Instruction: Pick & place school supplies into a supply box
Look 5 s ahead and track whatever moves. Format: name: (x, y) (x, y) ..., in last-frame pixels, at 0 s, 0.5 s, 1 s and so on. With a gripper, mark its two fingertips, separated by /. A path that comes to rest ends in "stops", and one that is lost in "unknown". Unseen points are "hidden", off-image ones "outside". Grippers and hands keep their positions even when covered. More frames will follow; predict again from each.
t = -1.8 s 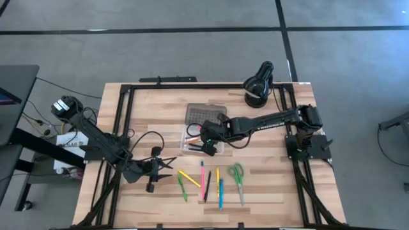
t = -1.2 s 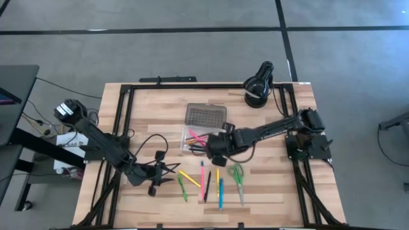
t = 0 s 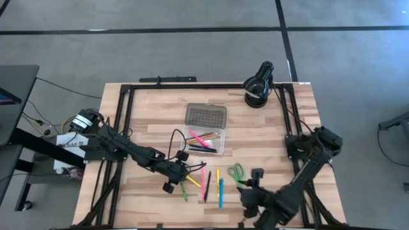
yellow marker: (189, 178) (189, 178) (189, 177) (189, 172) (189, 169) (191, 161) (198, 145) (203, 137) stops
robot's left gripper: (189, 174)/(187, 179) (190, 175)/(188, 180) (189, 173)/(187, 177) (187, 167)/(187, 169) (187, 166)/(186, 167) (192, 157)/(192, 158) (201, 137)/(201, 138) (202, 133)/(201, 138) (203, 144)/(201, 151) (193, 170)/(191, 176) (176, 166)/(176, 172)
robot's right gripper: (238, 187)/(239, 182) (243, 195)/(244, 189) (243, 189)/(245, 184) (241, 186)/(243, 181) (242, 186)/(243, 182) (242, 186)/(243, 182) (241, 187)/(243, 182) (241, 187)/(243, 182) (238, 183)/(240, 178) (234, 174)/(237, 170) (232, 168)/(235, 164)

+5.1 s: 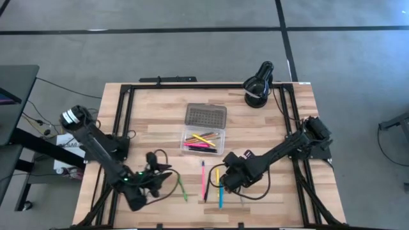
green scissors: (238, 181) (238, 181) (238, 181) (241, 181) (244, 181) (247, 181) (247, 180) (247, 179) (245, 175) (242, 170) hidden
robot's right gripper: (230, 169)/(235, 165) (235, 172)/(241, 167) (234, 173)/(239, 168) (233, 173)/(239, 168) (236, 172)/(239, 169) (239, 173)/(241, 171) (239, 173)/(241, 170) (238, 171)/(240, 168) (239, 170)/(240, 167) (229, 160)/(230, 158) (207, 137)/(207, 134)

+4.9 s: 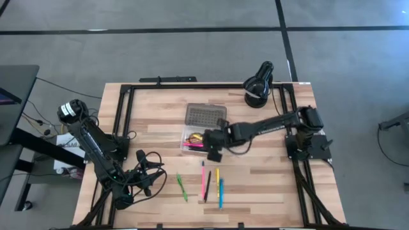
green scissors: hidden (212, 129) (210, 130) (207, 134) (204, 138) (201, 142) stops
robot's left gripper: (164, 165)/(165, 171) (164, 164)/(165, 171) (164, 165)/(165, 171) (164, 164)/(165, 171) (163, 164)/(164, 170) (163, 164)/(164, 170) (163, 164)/(164, 171) (169, 177)/(169, 183) (182, 185)/(179, 191) stops
robot's right gripper: (211, 142)/(212, 139) (199, 127)/(199, 124) (196, 127)/(197, 124) (193, 131)/(194, 128) (191, 133)/(192, 130) (192, 137)/(193, 133) (194, 143)/(195, 135) (200, 165)/(200, 157) (216, 182)/(216, 174) (224, 193)/(225, 185) (233, 200)/(234, 191)

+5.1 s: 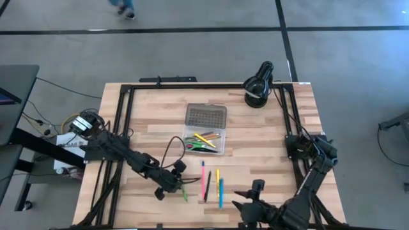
green pen: (182, 187) (183, 187) (185, 186) (185, 183) (185, 179) (185, 179) (186, 177) (186, 176) (186, 177) (186, 177) (187, 173)
robot's left gripper: (185, 184)/(182, 188) (185, 186)/(182, 190) (186, 184)/(183, 188) (186, 179)/(184, 183) (185, 176)/(183, 181) (184, 173)/(182, 178) (184, 171)/(183, 175) (184, 173)/(182, 177) (182, 172)/(181, 175) (182, 173)/(181, 175) (185, 169)/(184, 171)

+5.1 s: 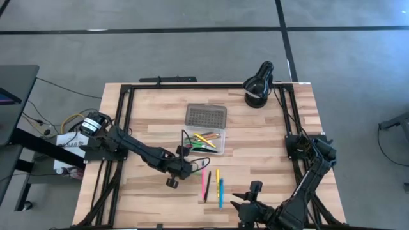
green pen: (187, 172) (195, 160) (202, 145) (207, 136) stops
robot's left gripper: (187, 168)/(186, 170) (197, 156)/(197, 158) (203, 134)/(202, 136) (203, 134)/(203, 139) (200, 162)/(197, 168) (187, 170)/(186, 176) (176, 163)/(175, 169) stops
robot's right gripper: (231, 201)/(233, 194) (231, 201)/(233, 194) (231, 201)/(233, 195) (231, 201)/(233, 195) (229, 196)/(232, 191) (226, 193)/(230, 189) (220, 188)/(224, 184) (221, 192)/(225, 188) (219, 193)/(223, 190) (221, 195)/(227, 189) (232, 194)/(236, 191)

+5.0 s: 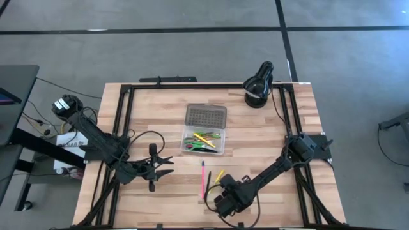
robot's left gripper: (174, 164)/(174, 170) (174, 164)/(174, 170) (174, 164)/(174, 170) (174, 164)/(174, 170) (174, 164)/(174, 170) (174, 164)/(174, 170) (174, 163)/(173, 170) (174, 163)/(173, 170) (172, 165)/(171, 171) (171, 166)/(171, 172) (174, 173)/(173, 179)
robot's right gripper: (232, 194)/(236, 191) (238, 197)/(240, 195) (238, 198)/(239, 196) (234, 198)/(235, 196) (235, 195)/(236, 193) (224, 177)/(225, 175) (214, 151)/(214, 149) (207, 141)/(207, 140) (208, 139)/(210, 135) (210, 145)/(214, 138) (217, 169)/(221, 162)

